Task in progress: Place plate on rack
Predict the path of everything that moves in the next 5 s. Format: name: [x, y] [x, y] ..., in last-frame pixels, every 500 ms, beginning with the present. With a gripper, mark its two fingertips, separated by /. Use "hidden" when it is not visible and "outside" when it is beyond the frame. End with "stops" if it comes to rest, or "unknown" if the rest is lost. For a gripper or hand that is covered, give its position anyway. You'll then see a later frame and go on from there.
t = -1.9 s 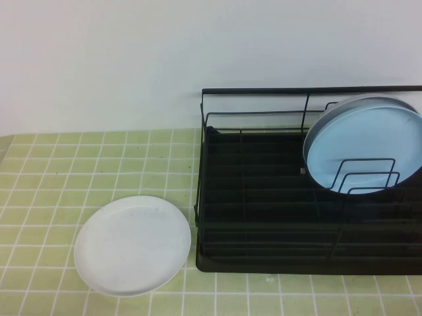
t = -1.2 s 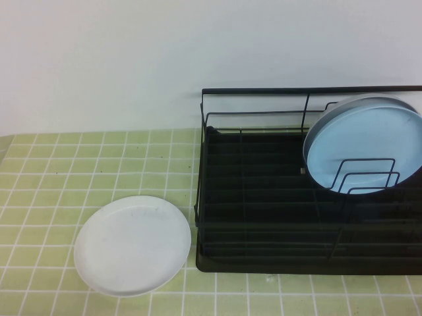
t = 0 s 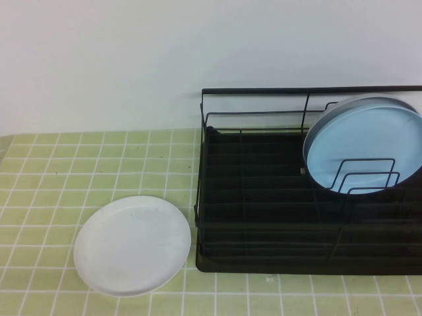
robot's left gripper: outside outside outside outside outside/[31, 233] [46, 203]/[75, 201] [67, 244]/[93, 243] [72, 246]/[89, 245] [71, 243]/[89, 242] [85, 244]/[101, 244] [79, 245]/[79, 245]

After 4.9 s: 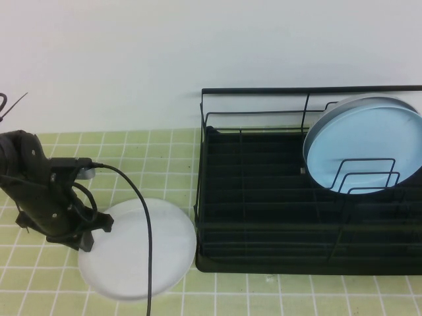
white plate: [137, 249] [98, 211] [194, 150] [291, 89] [381, 115] [394, 104] [410, 67] [409, 67] [384, 112] [378, 121] [378, 136]
robot's left gripper: [85, 246]/[85, 246] [49, 177]/[49, 177] [47, 31]/[47, 31] outside [298, 4]/[298, 4] [319, 10]/[319, 11] [314, 15]/[392, 65] [234, 59]/[234, 59] [79, 153]/[79, 153] [57, 200]/[57, 200] [55, 198]/[55, 198]
robot's right gripper: outside outside outside outside outside outside outside outside [405, 69]/[405, 69] [395, 83]/[395, 83] [390, 99]/[390, 99]

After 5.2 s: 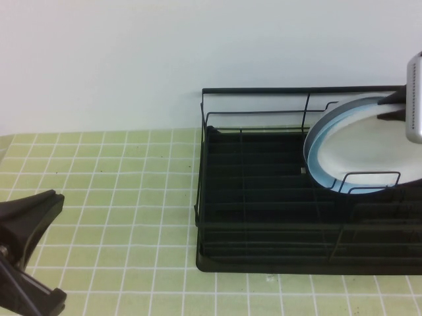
white plate: [378, 145] [373, 165] stops
robot's right gripper: [389, 106]/[389, 106] [384, 124]/[385, 99] [375, 99]/[383, 73] outside outside outside outside outside outside outside outside

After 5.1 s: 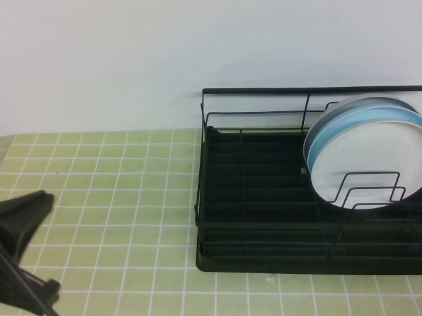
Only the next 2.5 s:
robot's left gripper: [44, 198]/[44, 198] outside outside outside outside outside

